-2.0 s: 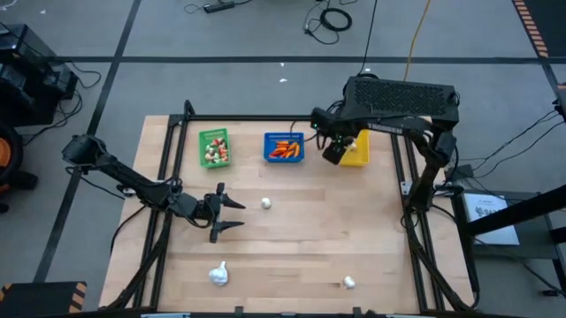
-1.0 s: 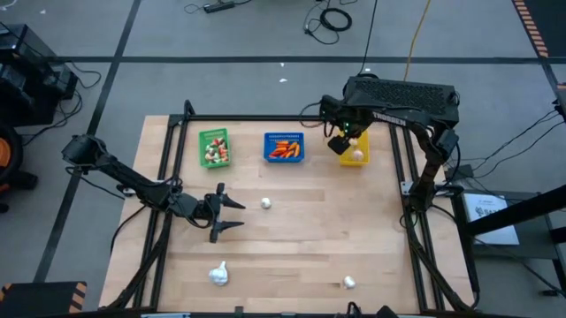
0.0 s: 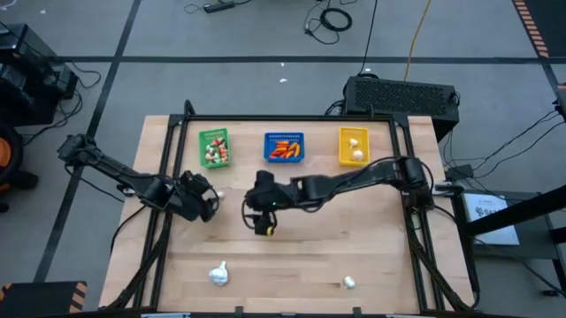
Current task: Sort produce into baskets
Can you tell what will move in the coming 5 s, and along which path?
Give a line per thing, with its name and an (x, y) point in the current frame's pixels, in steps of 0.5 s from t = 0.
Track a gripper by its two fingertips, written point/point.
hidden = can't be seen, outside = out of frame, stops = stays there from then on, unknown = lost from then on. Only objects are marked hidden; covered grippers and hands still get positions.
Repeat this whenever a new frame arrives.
small white garlic bulb: (218, 195) (218, 195) (220, 195) (223, 199) (228, 204) (233, 210) (233, 229) (239, 237) (240, 236) (242, 235) hidden
robot's left gripper: (214, 188)/(220, 199) (213, 185)/(221, 195) (215, 188)/(222, 198) (217, 191)/(224, 201) (219, 194)/(224, 202) (235, 206)/(236, 213) (243, 231)/(240, 238) (244, 239)/(240, 246) (245, 239)/(241, 246) (249, 229)/(244, 242) (239, 204)/(238, 222)
robot's right gripper: (245, 214)/(246, 196) (244, 212)/(246, 197) (243, 214)/(244, 199) (243, 214)/(245, 199) (244, 214)/(245, 199) (246, 226)/(245, 211) (243, 248)/(235, 234) (241, 247)/(234, 233) (238, 240)/(232, 230) (240, 239)/(237, 233) (260, 226)/(257, 220)

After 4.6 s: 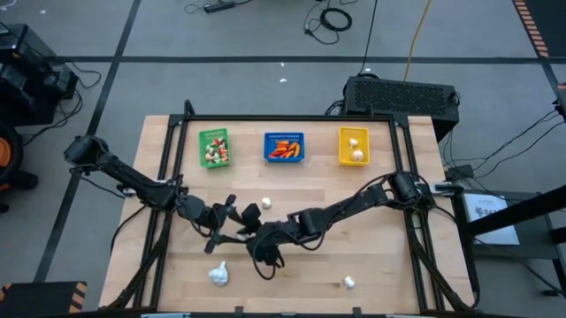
small white garlic bulb: (242, 235) hidden hidden hidden hidden (350, 135) (353, 137) (355, 140) stops
robot's left gripper: (250, 228)/(244, 242) (235, 196)/(236, 213) (233, 194)/(235, 211) (231, 196)/(233, 213) (227, 196)/(230, 212) (227, 196)/(230, 212) (227, 196)/(230, 212) (229, 211)/(229, 227) (212, 252)/(203, 268) (204, 260)/(198, 276) (209, 270)/(205, 286)
robot's right gripper: (241, 240)/(238, 234) (266, 219)/(263, 213) (302, 171)/(302, 165) (335, 143)/(338, 137) (347, 133)/(352, 129) (349, 136)/(356, 130) (336, 142)/(346, 133) (298, 185)/(304, 173) (251, 262)/(246, 247) (238, 260)/(232, 249) (239, 264)/(233, 253)

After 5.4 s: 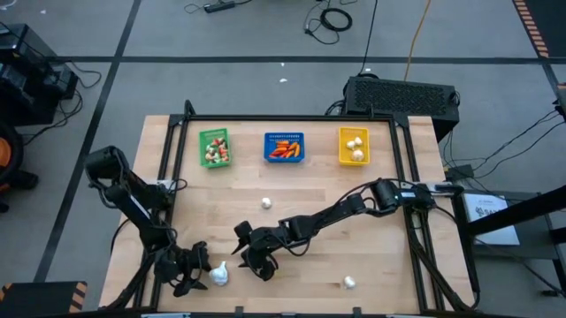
large white garlic bulb with stem: (218, 275) (218, 275) (218, 275) (224, 273) (230, 272) (232, 270) (235, 269) (235, 269) (235, 269) (235, 268) (251, 261)
robot's left gripper: (212, 273)/(207, 289) (206, 279)/(199, 294) (210, 284)/(203, 299) (216, 277)/(209, 293) (224, 270)/(217, 286) (232, 262)/(225, 278) (233, 263)/(226, 279) (233, 263)/(226, 279) (233, 263)/(226, 279) stops
robot's right gripper: (238, 265)/(232, 254) (238, 265)/(232, 254) (239, 266)/(233, 254) (238, 266)/(233, 254) (238, 266)/(233, 254) (239, 266)/(233, 255) (239, 266)/(234, 255) (249, 269)/(243, 258) (246, 268)/(242, 258) (245, 263)/(245, 263) (260, 259)/(260, 259)

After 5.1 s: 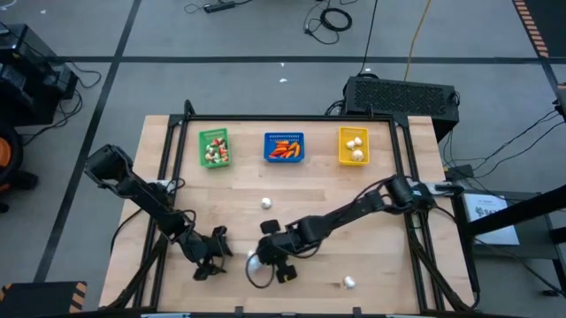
large white garlic bulb with stem: (255, 260) (281, 226) (315, 184) (325, 168) (335, 152) (348, 140) (352, 138) (350, 140) stops
robot's left gripper: (232, 257)/(226, 274) (246, 245)/(241, 262) (249, 239)/(245, 256) (252, 238)/(248, 256) (251, 213)/(248, 232) (245, 208)/(242, 226) (239, 196)/(238, 215) stops
robot's right gripper: (265, 257)/(265, 256) (292, 225)/(292, 224) (323, 190)/(323, 189) (337, 165)/(337, 165) (344, 156)/(344, 155) (353, 151)/(354, 150) (360, 150)/(360, 150) (354, 147)/(355, 147) (353, 144)/(358, 143) (337, 143)/(342, 141) (308, 166)/(311, 160)

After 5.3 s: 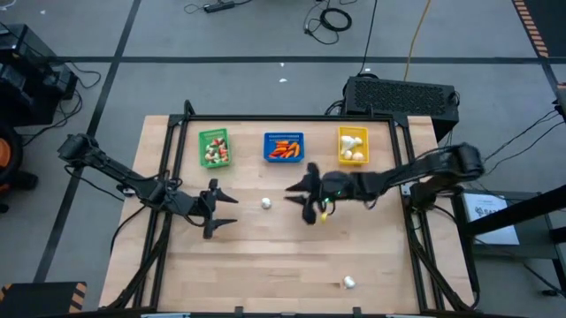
robot's right gripper: (286, 196)/(287, 189) (256, 210)/(257, 203) (257, 205)/(259, 198) (258, 206)/(260, 199) (261, 203)/(261, 202) (274, 200)/(274, 200) (310, 183)/(310, 183) (335, 159)/(335, 159) (350, 145)/(350, 145) (354, 141)/(354, 141) (358, 143)/(358, 142)

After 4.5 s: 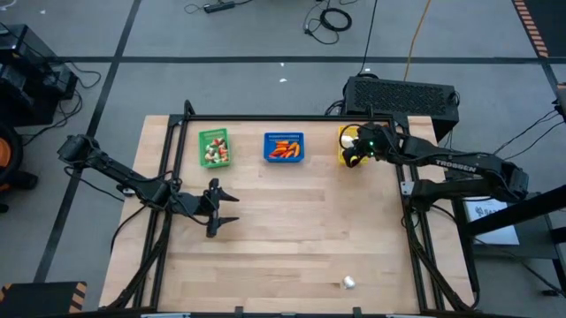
robot's right gripper: (353, 142)/(353, 142) (357, 142)/(357, 142) (355, 144)/(360, 143) (326, 166)/(329, 162) (311, 235)/(310, 227) (310, 282)/(309, 272) (319, 295)/(321, 285) (326, 307)/(331, 298) (333, 307)/(336, 297) (344, 295)/(346, 283) (347, 291)/(351, 275)

